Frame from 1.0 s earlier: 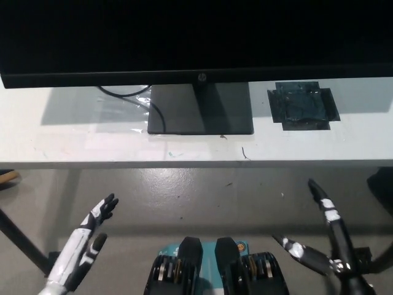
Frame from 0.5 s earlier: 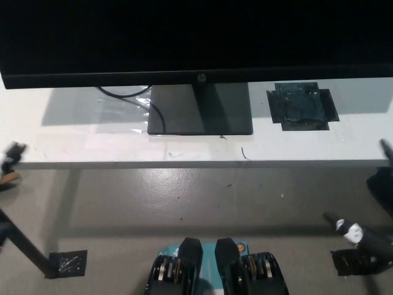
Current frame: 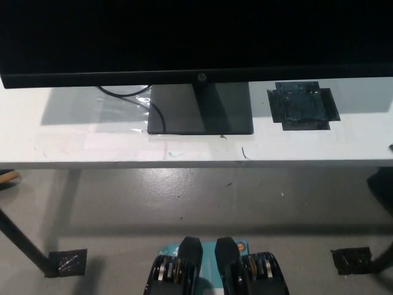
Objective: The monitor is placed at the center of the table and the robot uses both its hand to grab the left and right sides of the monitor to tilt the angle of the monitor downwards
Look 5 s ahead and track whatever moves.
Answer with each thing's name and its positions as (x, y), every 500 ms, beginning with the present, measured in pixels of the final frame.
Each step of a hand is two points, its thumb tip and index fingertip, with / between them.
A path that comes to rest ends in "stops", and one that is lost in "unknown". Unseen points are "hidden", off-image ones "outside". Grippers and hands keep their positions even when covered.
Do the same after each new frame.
left robot hand: outside outside outside outside outside (17, 31)/(1, 12) (16, 33)/(1, 13) (19, 38)/(4, 16) (25, 45)/(11, 21) (22, 53)/(13, 26) (19, 52)/(11, 26)
right robot hand: (390, 147)/(392, 89) outside (385, 54)/(392, 19) (367, 41)/(392, 9) (359, 43)/(392, 11) (360, 55)/(389, 17) (360, 59)/(387, 19) (357, 57)/(383, 19) (355, 57)/(378, 20) (353, 54)/(375, 20) (355, 54)/(377, 20)

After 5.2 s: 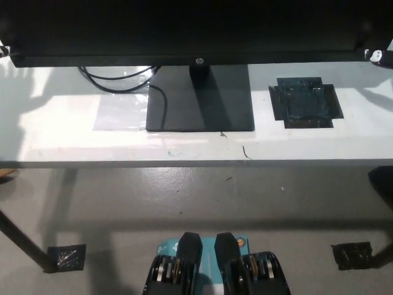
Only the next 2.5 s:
left robot hand: (18, 51)/(10, 26) (15, 87)/(1, 54) (21, 140)/(6, 96) (63, 199)/(56, 145) (125, 240)/(125, 186) (135, 238)/(131, 198)
right robot hand: (356, 53)/(378, 20) outside outside outside (255, 232)/(297, 167) (245, 243)/(278, 184)

